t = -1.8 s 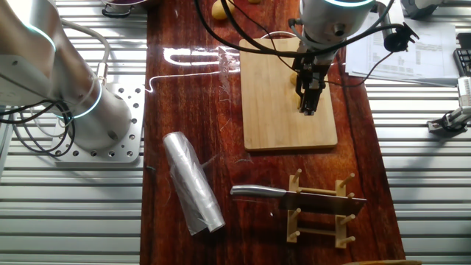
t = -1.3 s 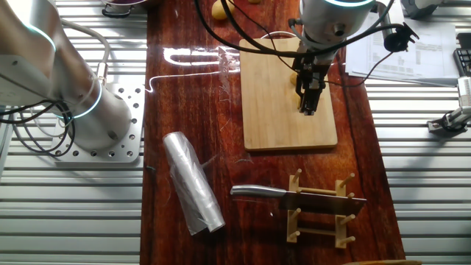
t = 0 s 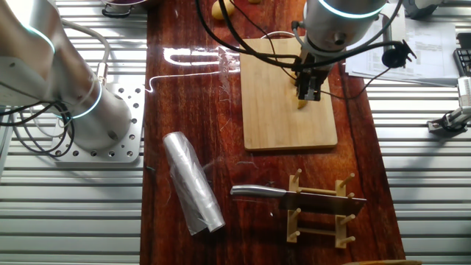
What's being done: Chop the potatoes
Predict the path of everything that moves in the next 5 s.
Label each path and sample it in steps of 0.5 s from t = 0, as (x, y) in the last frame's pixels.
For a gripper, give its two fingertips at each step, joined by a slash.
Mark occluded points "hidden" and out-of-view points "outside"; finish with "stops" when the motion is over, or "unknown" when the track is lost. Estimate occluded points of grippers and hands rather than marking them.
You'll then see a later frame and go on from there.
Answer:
gripper: (300, 90)/(299, 99) (300, 94)/(300, 94) (299, 94)/(299, 94) (299, 94)/(299, 94) (299, 94)/(299, 94) (300, 94)/(300, 94) (299, 95)/(299, 95) (299, 118)/(299, 118) (301, 122)/(301, 122) (306, 146)/(306, 146) (308, 156)/(308, 156)

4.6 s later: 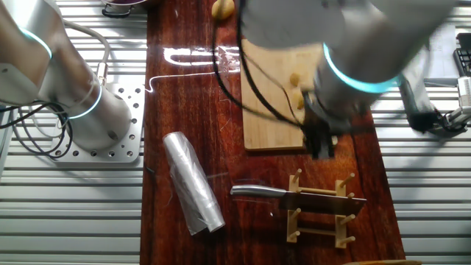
gripper: (309, 153)/(309, 153) (308, 156)/(308, 156) (307, 156)/(307, 156) (309, 156)/(309, 156) (309, 156)/(309, 156) (320, 181)/(320, 181) (317, 179)/(318, 185) (320, 180)/(323, 207) (319, 181)/(323, 207) (319, 190)/(322, 207) (317, 188)/(321, 209)

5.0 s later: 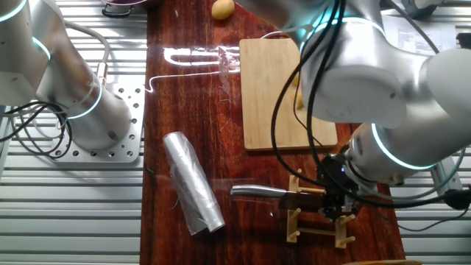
steel cleaver: (303, 200) (303, 200) (303, 200) (302, 201) (299, 204) (298, 206) (302, 201) (308, 183) (305, 165) (303, 147) (302, 135)
gripper: (317, 188)/(321, 209) (314, 188)/(319, 213) (313, 195)/(316, 212) (312, 198)/(314, 211) (312, 207)/(312, 207) (312, 210)/(312, 211) (318, 201)/(318, 201) (329, 174)/(329, 174) (329, 173)/(329, 173) (327, 161)/(327, 161) (312, 135)/(313, 135)

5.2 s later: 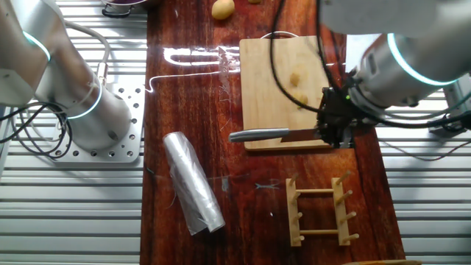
steel cleaver: (304, 134) (301, 113) (303, 101) (305, 90) (307, 80) (308, 77) (300, 81) (299, 82) stops
gripper: (316, 134)/(316, 135) (312, 111)/(313, 111) (313, 106)/(313, 106) (318, 84)/(318, 85) (316, 83)/(316, 83) (317, 80)/(317, 80) (308, 84)/(308, 85) (306, 89)/(306, 89) stops

